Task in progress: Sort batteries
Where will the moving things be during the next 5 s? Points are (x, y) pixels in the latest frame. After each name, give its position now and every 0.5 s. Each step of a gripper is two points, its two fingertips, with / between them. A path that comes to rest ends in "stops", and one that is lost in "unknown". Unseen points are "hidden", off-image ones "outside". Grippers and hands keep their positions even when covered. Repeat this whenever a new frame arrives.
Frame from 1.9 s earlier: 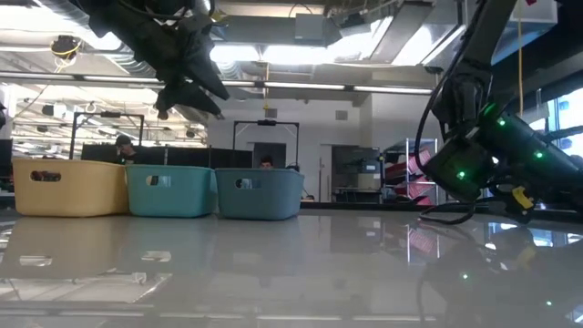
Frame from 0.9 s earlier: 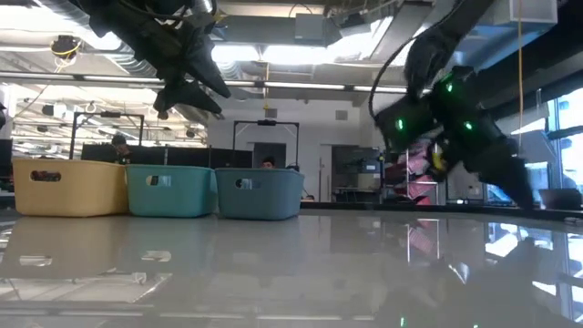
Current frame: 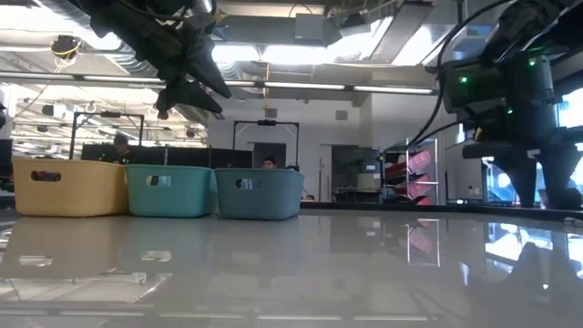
small cylindrical battery: (570, 221) (570, 221) (565, 221) (556, 221) (515, 196) (365, 87) (330, 45) (327, 38) stops
robot's left gripper: (221, 111)/(229, 98) (221, 112)/(229, 100) (223, 110)/(231, 97) (223, 109)/(231, 95) (231, 99)/(238, 84) (263, 43)/(268, 23) (300, 49)/(303, 27) (328, 40)/(331, 17) (332, 43)/(336, 20) (333, 42)/(336, 18) (334, 32)/(335, 29)
robot's right gripper: (528, 204)/(553, 201) (542, 195)/(551, 199) (555, 207)/(573, 203) (558, 230)/(580, 228) (527, 219)/(530, 219) (347, 72)/(348, 74) (329, 44)/(329, 46) (328, 37)/(328, 39) stops

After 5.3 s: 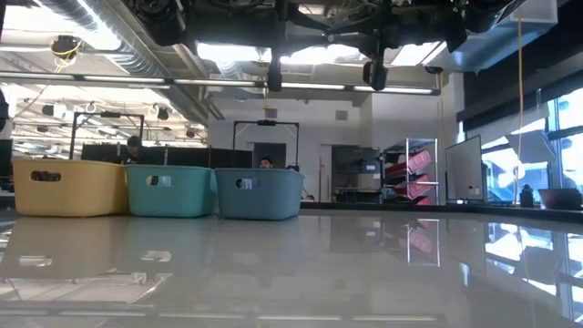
small cylindrical battery: (330, 37) (308, 46) (212, 127) (191, 161) hidden hidden hidden hidden hidden hidden hidden
robot's left gripper: (334, 32)/(334, 29) (320, 44)/(321, 41) (212, 130)/(214, 128) (188, 163)/(195, 160) (194, 161)/(205, 156) (208, 154)/(218, 149) stops
robot's right gripper: (327, 38)/(327, 40) (332, 27)/(331, 56) (353, 74)/(361, 104) (353, 79)/(361, 107) (368, 89)/(376, 118) (509, 145)/(520, 162) outside/(576, 199) outside/(561, 218) outside/(546, 215) outside outside

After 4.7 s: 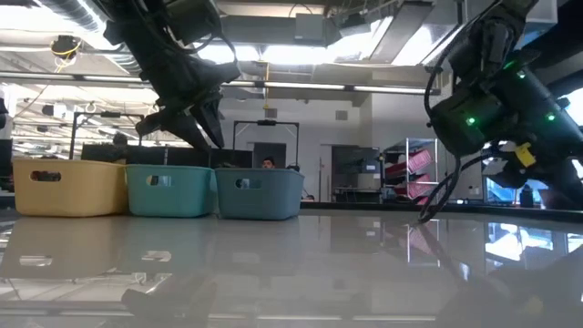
small cylindrical battery: hidden hidden hidden hidden hidden hidden (367, 130) (279, 129) (275, 148) hidden hidden
robot's left gripper: (211, 153)/(221, 147) (211, 153)/(222, 147) (211, 153)/(222, 147) (211, 153)/(222, 147) (226, 144)/(236, 136) (250, 81)/(256, 72) (241, 78)/(246, 69) (231, 88)/(236, 79) (228, 89)/(233, 80) (228, 91)/(233, 83) (233, 78)/(239, 70)
robot's right gripper: outside outside outside outside outside (526, 158)/(498, 167) (371, 109)/(364, 128) (278, 125)/(279, 138) (269, 143)/(276, 149) (267, 140)/(278, 152) (294, 101)/(302, 116)

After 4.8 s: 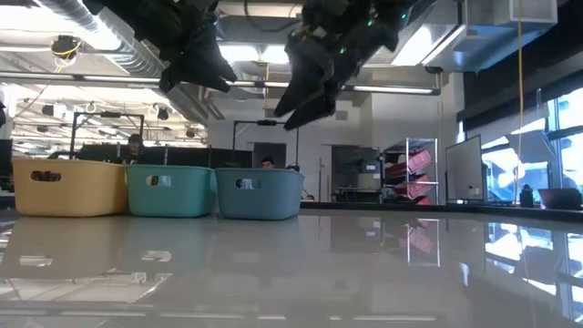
yellow plastic bin: (72, 187) (72, 187) (72, 187) (72, 187) (82, 179) (73, 187) (110, 190) (133, 190) stops
robot's left gripper: (229, 90)/(234, 82) (218, 89)/(224, 81) (141, 145)/(147, 142) (131, 169)/(126, 169) (137, 188)/(130, 187) (131, 186)/(131, 186) (158, 171)/(158, 171) (165, 182)/(165, 182) (168, 187)/(165, 188) (166, 169)/(159, 170) (186, 118)/(184, 111)
robot's right gripper: (277, 116)/(286, 130) (309, 92)/(314, 113) (331, 33)/(333, 62) (366, 2)/(364, 34) (380, 8)/(378, 38) (383, 14)/(381, 41) (391, 10)/(391, 36) (407, 1)/(407, 28) (414, 2)/(415, 32) (420, 6)/(420, 35) (421, 5)/(419, 34)

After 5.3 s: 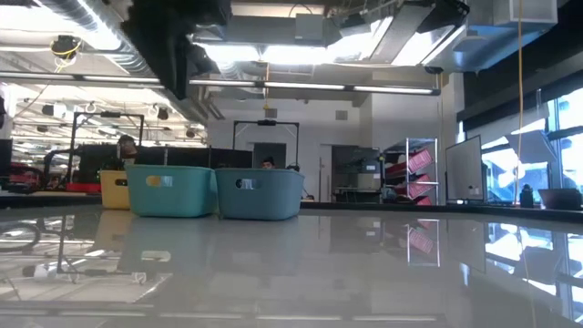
teal plastic bin: (171, 190) (171, 190) (184, 191) (194, 191) stops
robot's left gripper: (182, 98)/(174, 90) (162, 180)/(162, 180) (186, 201)/(186, 201) (195, 201)/(195, 201) (195, 191)/(195, 191) (227, 155)/(227, 155) (260, 179)/(260, 179) (280, 185)/(280, 185) (278, 187)/(278, 186) (330, 157)/(330, 157) (312, 181)/(312, 181)
robot's right gripper: (422, 6)/(417, 33) (418, 5)/(414, 31) (420, 7)/(416, 33) (420, 7)/(417, 34) (421, 8)/(418, 35) (420, 19)/(417, 45) (405, 8)/(401, 38) (409, 8)/(405, 39) (411, 9)/(407, 40) (410, 10)/(406, 40) (415, 8)/(411, 41)

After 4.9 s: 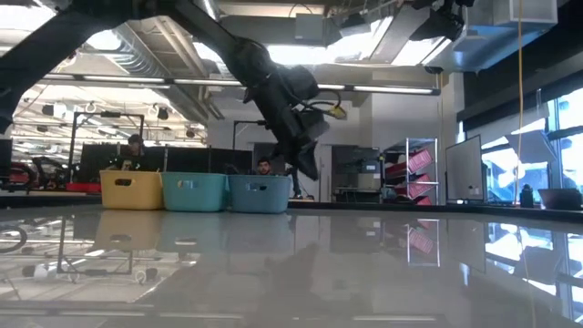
robot's left gripper: (318, 178)/(318, 178) (302, 186)/(302, 186) (312, 172)/(312, 172) (325, 68)/(325, 68) (259, 20)/(259, 20) (201, 11)/(201, 11) (195, 3)/(195, 3) (186, 15)/(186, 15) (168, 20)/(168, 20) (152, 45)/(152, 45) (161, 63)/(161, 63)
robot's right gripper: (413, 9)/(410, 41) (415, 8)/(412, 40) (414, 8)/(411, 39) outside/(414, 19) outside (412, 21)/(412, 28) (413, 8)/(412, 17) (421, 9)/(418, 17) (418, 40)/(416, 48) (422, 63)/(420, 71) (424, 71)/(422, 79)

